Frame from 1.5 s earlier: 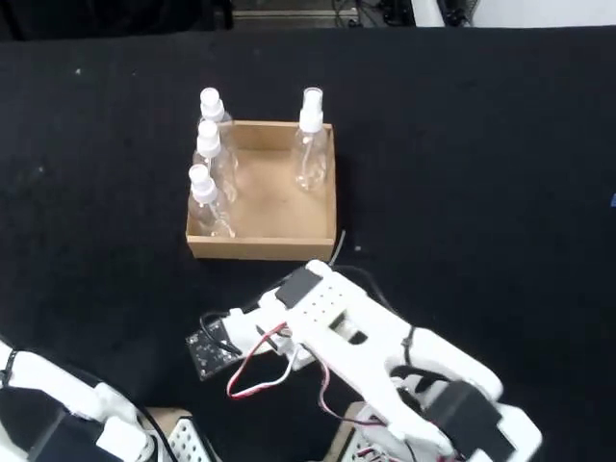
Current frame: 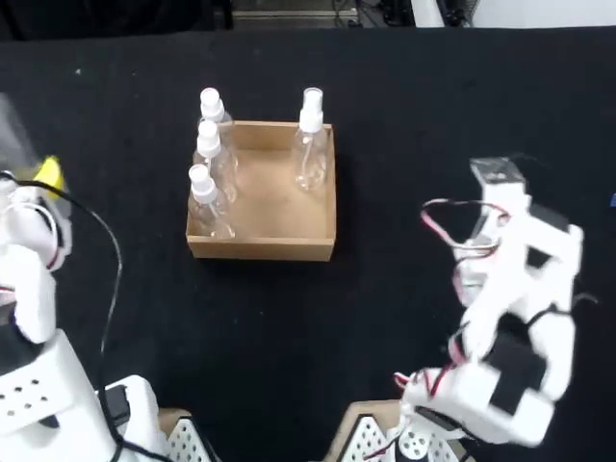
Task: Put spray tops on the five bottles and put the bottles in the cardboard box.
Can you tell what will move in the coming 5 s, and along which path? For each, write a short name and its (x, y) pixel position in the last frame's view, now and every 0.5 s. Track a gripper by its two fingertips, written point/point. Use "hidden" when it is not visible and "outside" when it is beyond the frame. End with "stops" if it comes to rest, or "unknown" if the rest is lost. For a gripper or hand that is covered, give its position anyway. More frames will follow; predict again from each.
white spray top with dip tube: hidden hidden hidden hidden hidden hidden hidden (428, 45) (405, 44) (381, 42) (347, 44)
clear plastic bottle: (8, 142) (74, 88) (160, 68) (187, 64) (197, 63) (206, 62) (206, 62) (172, 141) (199, 158) (226, 175) (247, 189)
left gripper: (0, 166)/(53, 157) (62, 122)/(128, 114) (145, 97)/(211, 100) (169, 88)/(236, 96) (178, 81)/(245, 93) (185, 76)/(252, 90) (185, 76)/(252, 90) (157, 148)/(222, 162) (180, 163)/(245, 176) (204, 177)/(267, 190) (222, 189)/(285, 201)
right gripper: (484, 248)/(505, 250) (507, 267)/(528, 271) (510, 268)/(531, 272) (500, 265)/(521, 267) (487, 261)/(509, 262) (484, 246)/(505, 246) (539, 135)/(572, 141) (401, 34)/(449, 37) (371, 32)/(429, 28) (340, 30)/(409, 20) (302, 34)/(377, 18)

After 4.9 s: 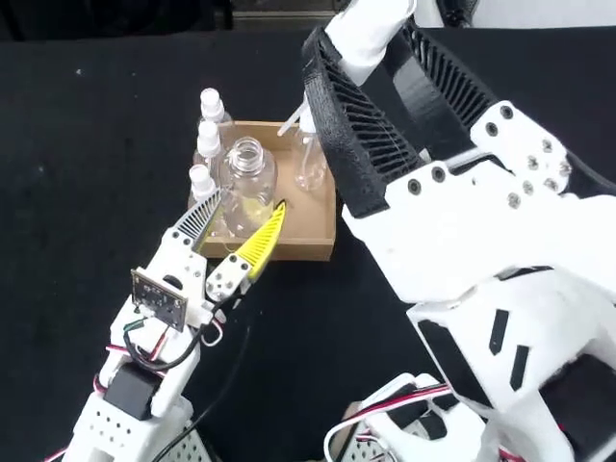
white spray top with dip tube: (362, 40) (290, 58) (264, 44) (258, 56) (255, 98) (252, 141) (264, 157) (280, 167) (296, 177) (300, 180) (302, 181)
clear plastic bottle: (247, 189) (247, 189) (247, 189) (247, 189) (248, 189) (248, 190) (260, 196) (274, 203) (289, 211) stops
left gripper: (222, 189)/(285, 201) (222, 189)/(285, 201) (222, 189)/(285, 201) (222, 189)/(285, 201) (222, 189)/(285, 201) (222, 189)/(285, 201) (234, 194)/(294, 209) (248, 200)/(306, 220) (262, 207)/(318, 230) (264, 208)/(321, 233) (263, 211)/(323, 245)
right gripper: (316, 29)/(393, 13) (247, 53)/(317, 35) (225, 39)/(289, 24) (222, 55)/(283, 33) (229, 115)/(288, 80) (235, 176)/(293, 128) (243, 197)/(300, 150) (250, 209)/(308, 165) (258, 220)/(316, 181) (254, 219)/(320, 181) (256, 214)/(319, 183)

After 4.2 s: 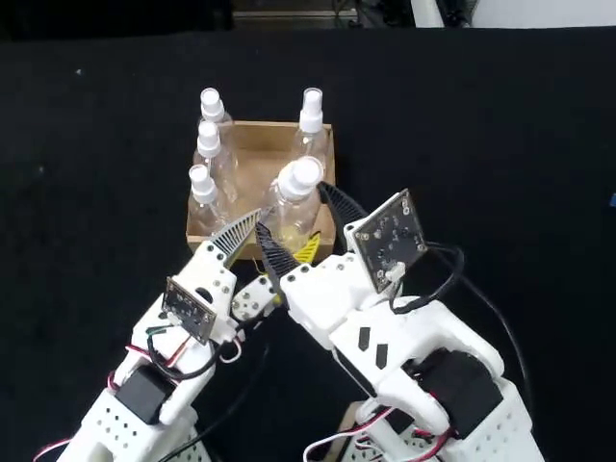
white spray top with dip tube: (299, 179) (301, 180) (302, 182) (296, 175) (295, 172) (320, 150) (322, 132) (308, 133) (303, 141) (303, 154) (302, 158)
clear plastic bottle: (291, 213) (292, 214) (293, 215) (291, 212) (292, 209) (311, 185) (312, 165) (301, 164) (298, 172) (301, 183) (301, 187)
left gripper: (264, 208)/(321, 232) (264, 209)/(321, 233) (263, 213)/(324, 253) (264, 218)/(328, 264) (268, 225)/(335, 283) (204, 200)/(280, 238) (78, 173)/(165, 171) (39, 171)/(125, 156) (36, 172)/(120, 156) stops
right gripper: (257, 222)/(319, 182) (251, 218)/(321, 181) (259, 212)/(319, 185) (257, 213)/(313, 186) (259, 211)/(313, 183) (279, 179)/(336, 160) (281, 155)/(336, 140) (272, 156)/(325, 143) (272, 167)/(322, 153) (277, 182)/(324, 167) (277, 187)/(325, 172)

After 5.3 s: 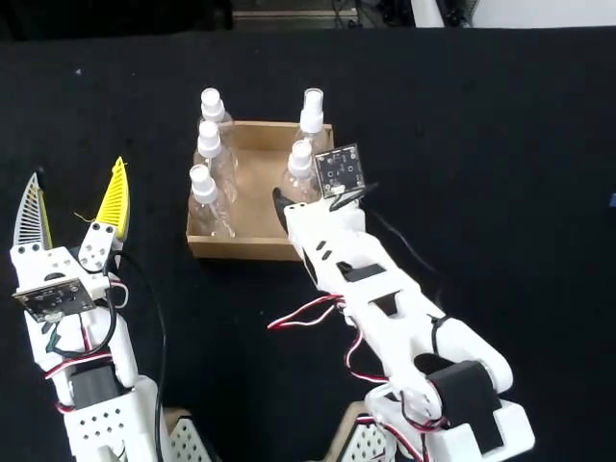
white spray top with dip tube: (300, 159) (305, 158) (308, 158) (312, 168) (315, 175) stops
clear plastic bottle: (300, 188) (304, 187) (306, 186) (308, 193) (309, 200) (311, 203) stops
left gripper: (36, 172)/(120, 156) (36, 172)/(120, 156) (36, 172)/(120, 156) (36, 172)/(120, 156) (36, 172)/(120, 156) (36, 172)/(120, 156) (36, 172)/(120, 156) (36, 172)/(120, 156) (36, 172)/(120, 156) (38, 173)/(121, 158) (44, 197)/(121, 179)
right gripper: (276, 188)/(323, 172) (279, 187)/(326, 172) (282, 187)/(328, 172) (285, 188)/(333, 173) (287, 190)/(337, 174) (289, 183)/(341, 170) (290, 179)/(342, 167) (291, 175)/(344, 164) (295, 165)/(350, 156) (369, 158)/(424, 155) (428, 203)/(473, 201)

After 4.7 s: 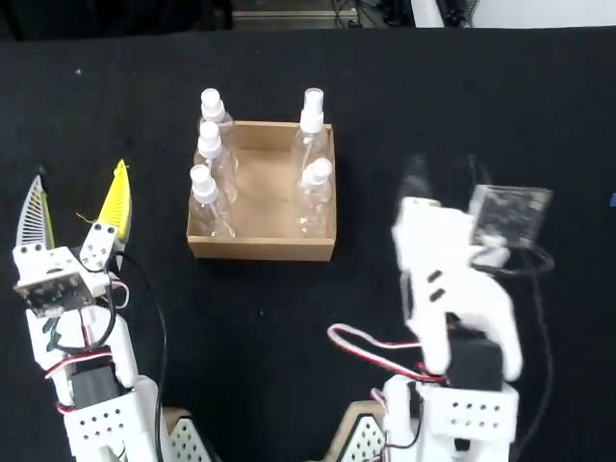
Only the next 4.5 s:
left gripper: (39, 174)/(122, 159) (47, 212)/(119, 193) (61, 234)/(128, 217) (74, 257)/(137, 242) (102, 274)/(143, 265) (133, 289)/(149, 288) stops
right gripper: (417, 157)/(472, 156) (435, 233)/(474, 231) (444, 260)/(471, 259) (453, 286)/(468, 288) (454, 292)/(468, 294) (454, 292)/(468, 294) (454, 292)/(468, 294) (436, 290)/(449, 290) (419, 289)/(432, 288) (419, 289)/(432, 288)

